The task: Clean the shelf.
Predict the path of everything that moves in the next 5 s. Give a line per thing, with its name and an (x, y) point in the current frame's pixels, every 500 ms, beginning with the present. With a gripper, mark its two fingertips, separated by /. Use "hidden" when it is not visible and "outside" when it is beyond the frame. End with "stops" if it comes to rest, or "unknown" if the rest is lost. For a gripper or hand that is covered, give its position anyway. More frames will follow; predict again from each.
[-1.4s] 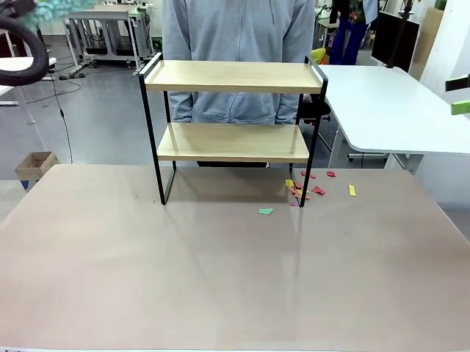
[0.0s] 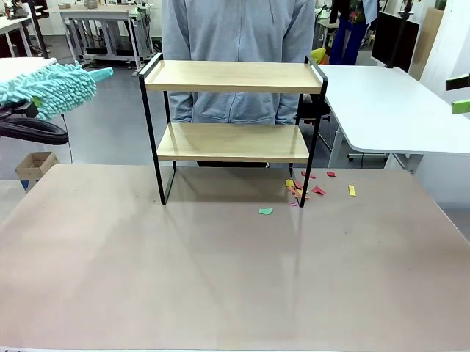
teal microfiber duster: (48, 91) (48, 91) (48, 91) (49, 91) (49, 90) (49, 91) (53, 95) (58, 95) hidden hidden hidden
robot's left gripper: (38, 99)/(31, 99) (37, 100)/(30, 99) (37, 100)/(30, 99) (37, 100)/(30, 99) (37, 99)/(30, 99) (42, 101)/(21, 99) (21, 74)/outside outside outside outside outside

